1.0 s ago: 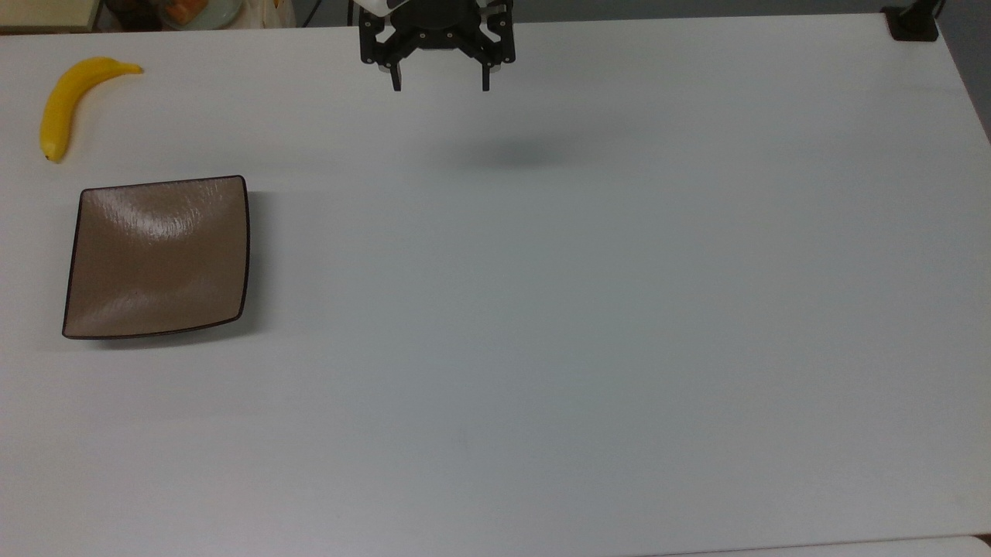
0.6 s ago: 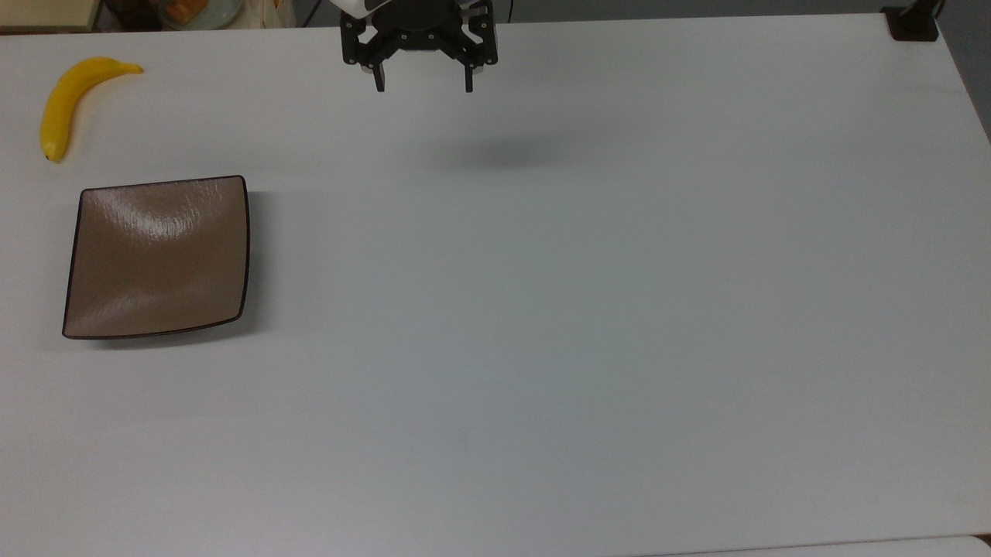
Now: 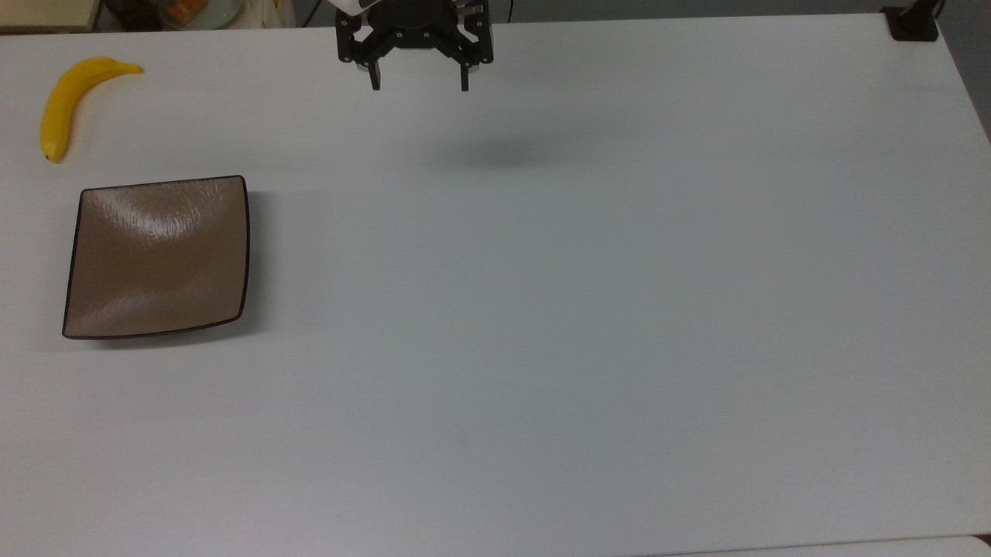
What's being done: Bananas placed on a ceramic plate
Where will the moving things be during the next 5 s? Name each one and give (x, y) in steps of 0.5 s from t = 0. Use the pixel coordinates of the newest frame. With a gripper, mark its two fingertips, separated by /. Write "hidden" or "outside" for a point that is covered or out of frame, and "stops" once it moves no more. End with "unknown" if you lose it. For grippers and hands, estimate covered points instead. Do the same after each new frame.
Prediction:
yellow banana: (70, 93) (70, 93) (70, 93) (70, 93) (70, 93) (70, 93) (70, 93) (70, 93) (71, 92) (70, 96) (66, 118)
gripper: (379, 83)/(460, 84) (319, 76)/(402, 78) (227, 65)/(309, 68) (126, 60)/(207, 68) (62, 67)/(140, 77) (22, 62)/(97, 69) (15, 59)/(85, 68) (28, 80)/(91, 88) (57, 93)/(80, 95) (57, 98)/(78, 101) (50, 121)/(71, 125)

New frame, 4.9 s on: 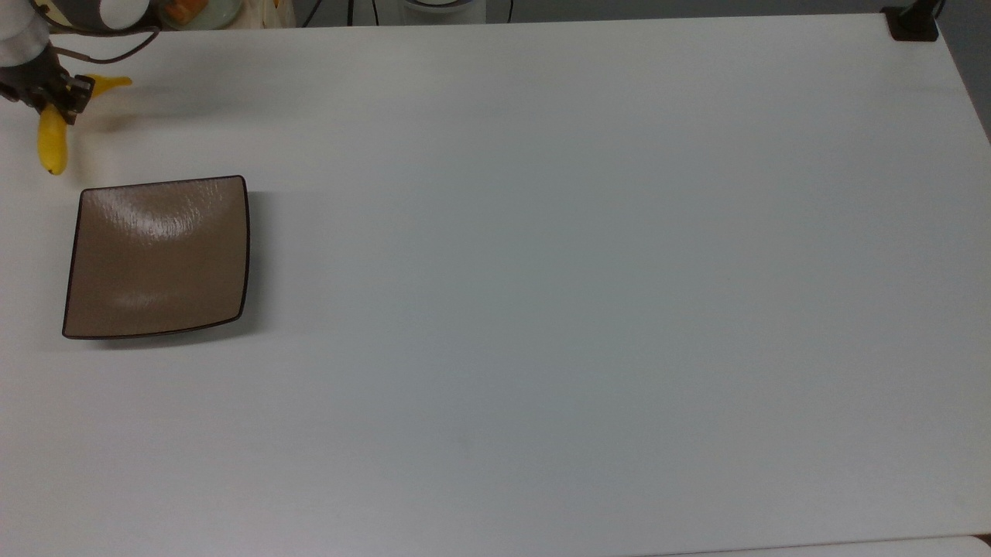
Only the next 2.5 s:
yellow banana: (64, 111) (77, 152) (97, 179) (135, 225) (150, 253) (149, 252)
gripper: (49, 115)/(70, 119) (63, 153)/(82, 160) (88, 180)/(106, 188) (102, 193)/(136, 215) (93, 186)/(143, 217) (144, 107)/(211, 125)

